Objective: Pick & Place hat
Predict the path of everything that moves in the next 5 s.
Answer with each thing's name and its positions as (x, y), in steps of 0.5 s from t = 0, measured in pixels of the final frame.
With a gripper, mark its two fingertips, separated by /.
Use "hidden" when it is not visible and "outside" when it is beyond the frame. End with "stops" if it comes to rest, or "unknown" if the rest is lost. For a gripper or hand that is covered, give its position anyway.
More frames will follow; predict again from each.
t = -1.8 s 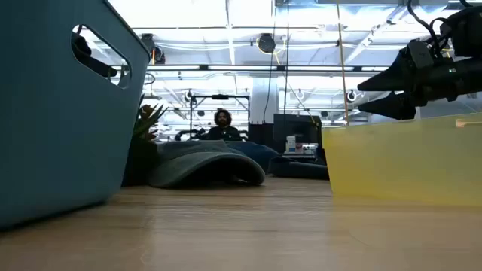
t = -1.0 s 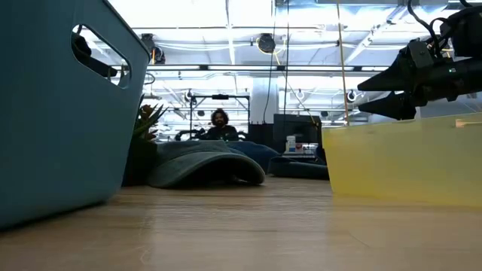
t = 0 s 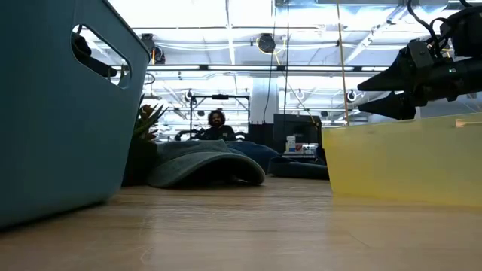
robot's right gripper: (358, 96)/(361, 115) (358, 96)/(361, 115) (357, 96)/(361, 115) (356, 90)/(360, 109) (356, 91)/(361, 109) (355, 93)/(361, 109) (350, 63)/(356, 81) (344, 11)/(351, 33) outside/(348, 7) outside outside

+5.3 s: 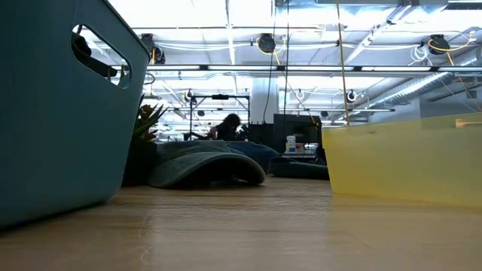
robot's right gripper: outside outside outside outside (319, 1)/(335, 8) (321, 8)/(336, 14) (321, 8)/(336, 15) (320, 11)/(334, 19) stops

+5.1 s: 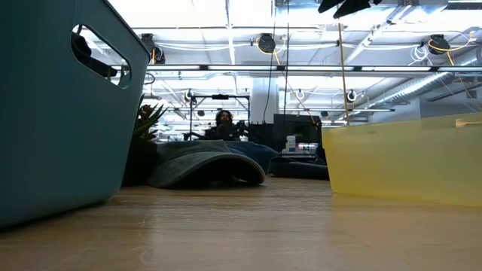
robot's right gripper: (322, 13)/(336, 20) (323, 17)/(339, 23) (326, 34)/(341, 42) (343, 53)/(359, 59) (349, 70)/(367, 76) (355, 90)/(374, 95) (349, 108)/(369, 116) (346, 125)/(367, 133) (339, 137)/(360, 146) (335, 147)/(354, 158) (340, 149)/(353, 157)

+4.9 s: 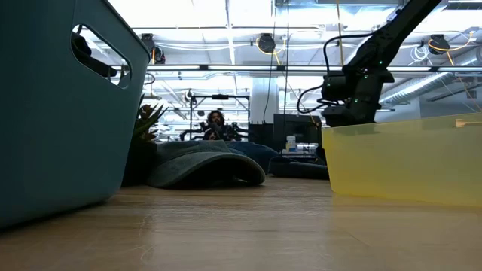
dark baseball cap: (319, 161) (319, 161) (319, 160) (320, 146) (320, 133) (325, 105) (325, 69) (310, 33) (305, 16) (306, 11) (306, 5)
robot's right gripper: (338, 148)/(352, 157) (343, 150)/(352, 156) (348, 153)/(348, 153) (344, 139)/(344, 139) (343, 117)/(343, 117) (350, 96)/(350, 96) (348, 61)/(348, 61) (337, 24)/(337, 24) (329, 5)/(329, 5) outside outside

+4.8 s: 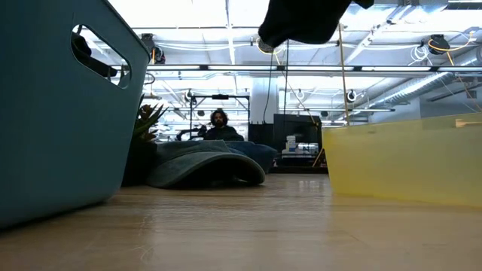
dark baseball cap: (307, 6) (304, 4) (300, 2) (310, 1) (320, 0) (335, 0) hidden hidden hidden hidden (341, 0)
robot's left gripper: (147, 84)/(136, 55) (147, 84)/(136, 55) (147, 84)/(136, 55) (147, 84)/(136, 55) (147, 84)/(136, 55) (147, 84)/(136, 55) (147, 84)/(136, 55) (147, 84)/(136, 55) (147, 84)/(136, 55) (147, 84)/(136, 55) (149, 76)/(139, 44)

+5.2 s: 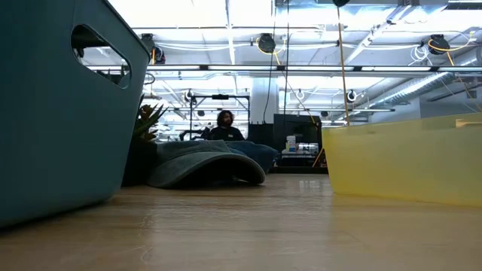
robot's left gripper: (152, 65)/(145, 29) (154, 42)/(146, 6) outside outside outside outside outside outside outside outside outside

